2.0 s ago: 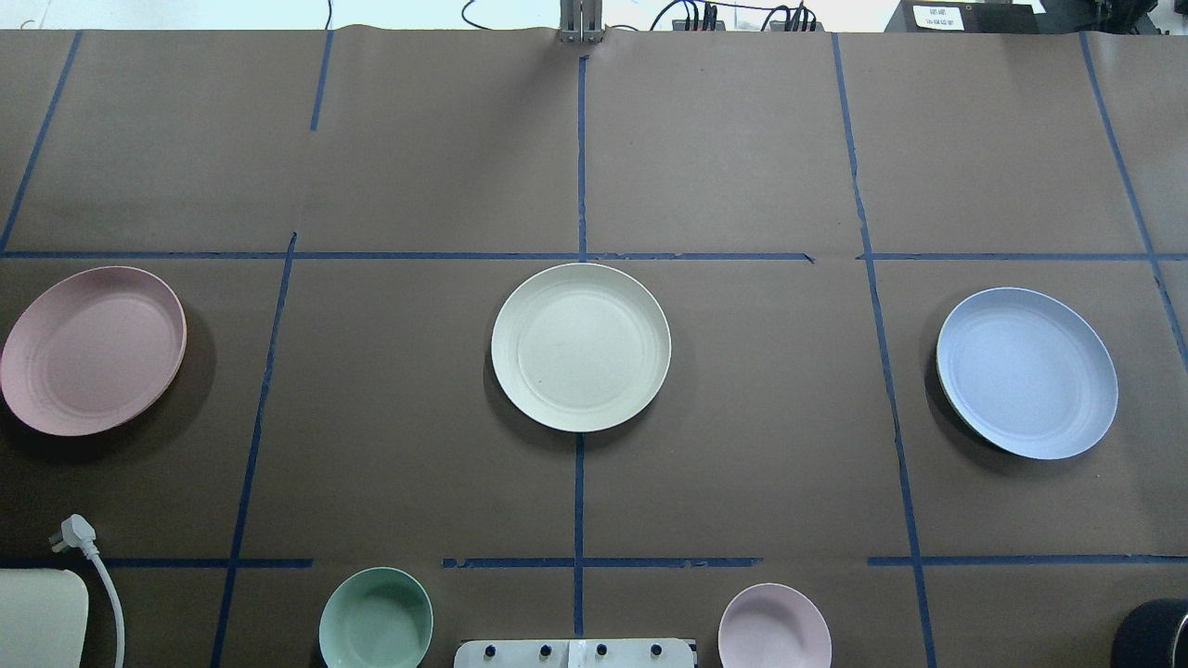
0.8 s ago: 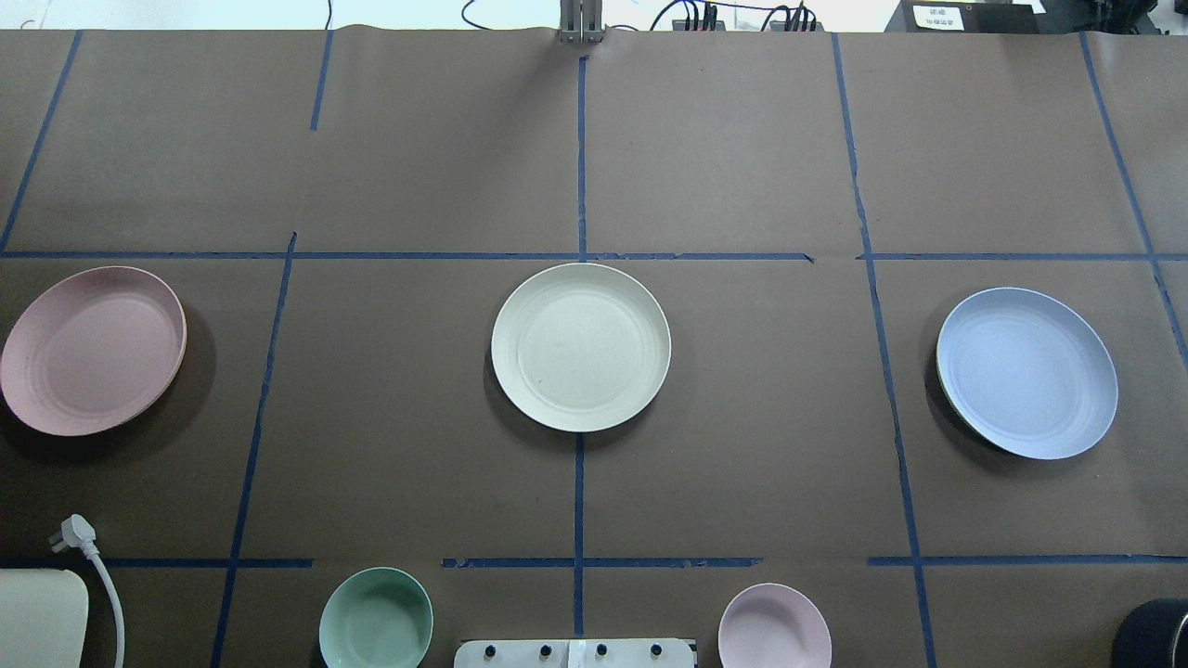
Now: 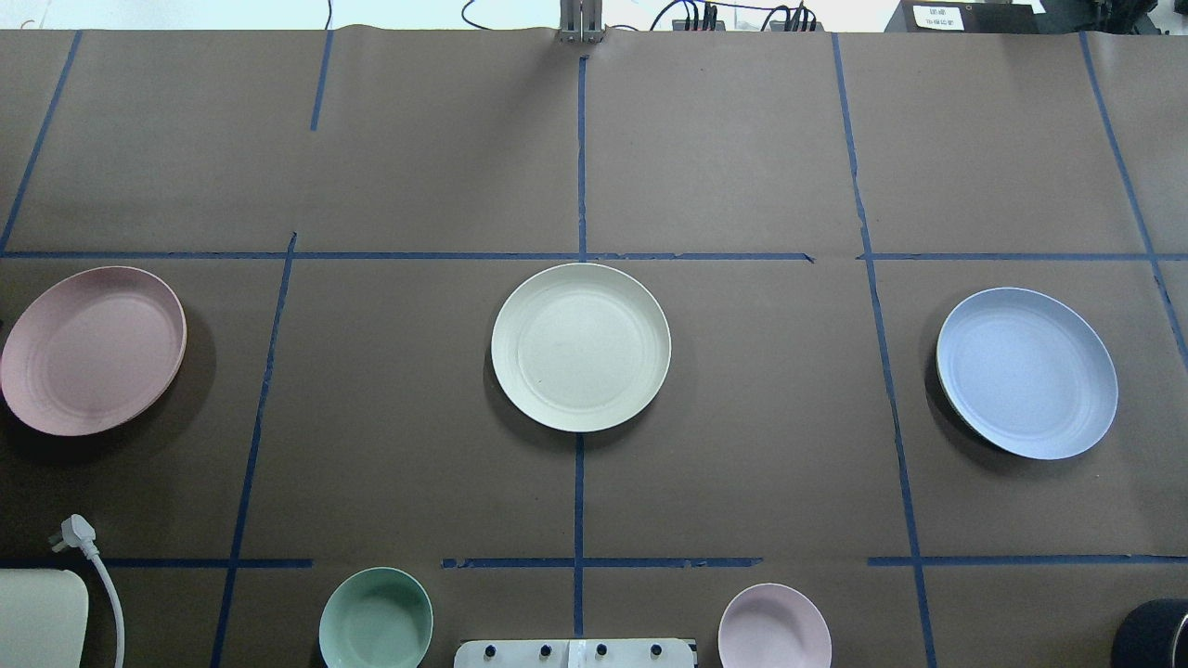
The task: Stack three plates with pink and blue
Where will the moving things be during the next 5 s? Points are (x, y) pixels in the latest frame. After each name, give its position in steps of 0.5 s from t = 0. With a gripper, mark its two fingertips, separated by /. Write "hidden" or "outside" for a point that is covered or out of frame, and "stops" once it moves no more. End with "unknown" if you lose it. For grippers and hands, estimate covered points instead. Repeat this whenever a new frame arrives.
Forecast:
pink plate: (93, 351) (93, 351) (94, 350) (136, 337) (247, 273) (462, 275) (560, 320) (581, 339) stops
robot's left gripper: outside outside/(34, 362) (5, 368)/(34, 363) (41, 351)/(44, 350) (172, 288)/(175, 286) (376, 294)/(379, 293) (482, 341)/(485, 340) (488, 355)/(500, 351) (400, 331)/(461, 319) (139, 244)/(204, 254) outside

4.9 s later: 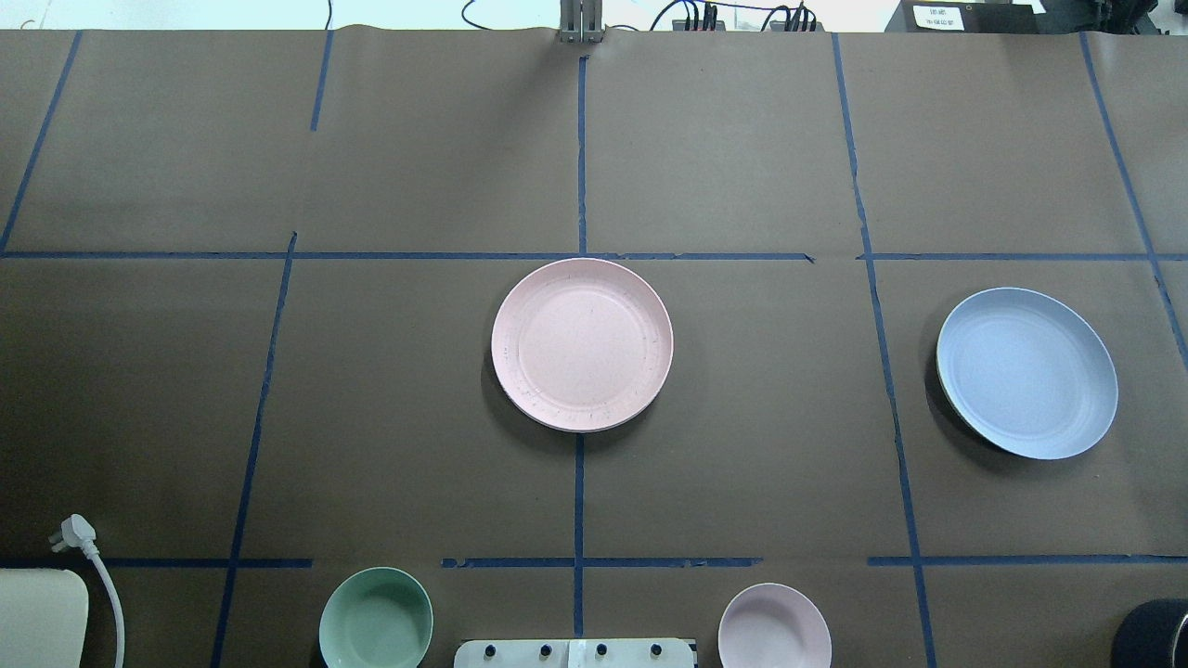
blue plate: (1027, 373) (1027, 373) (1027, 373) (1027, 373) (1027, 373) (1015, 371) (932, 331) (739, 284) (628, 303) (587, 331) (583, 343)
robot's right gripper: outside outside (1106, 351)/(1164, 354) (1069, 368)/(1123, 371) (1074, 374)/(1102, 376) (1078, 372)/(1083, 372) (995, 321)/(998, 322) (823, 293)/(826, 295) (691, 325)/(694, 327) (669, 349)/(673, 350) (651, 350)/(689, 362)

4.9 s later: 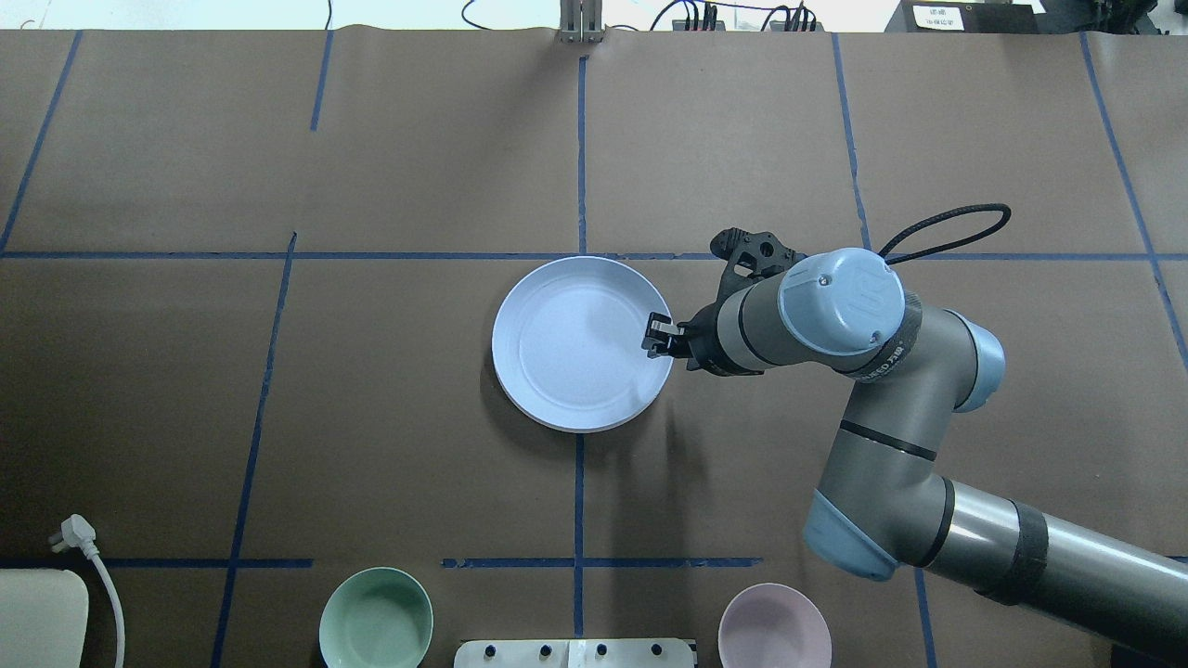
robot's right gripper: (653, 351)/(685, 361) (681, 320)/(748, 335) (868, 260)/(936, 255) (1176, 276)/outside outside stops

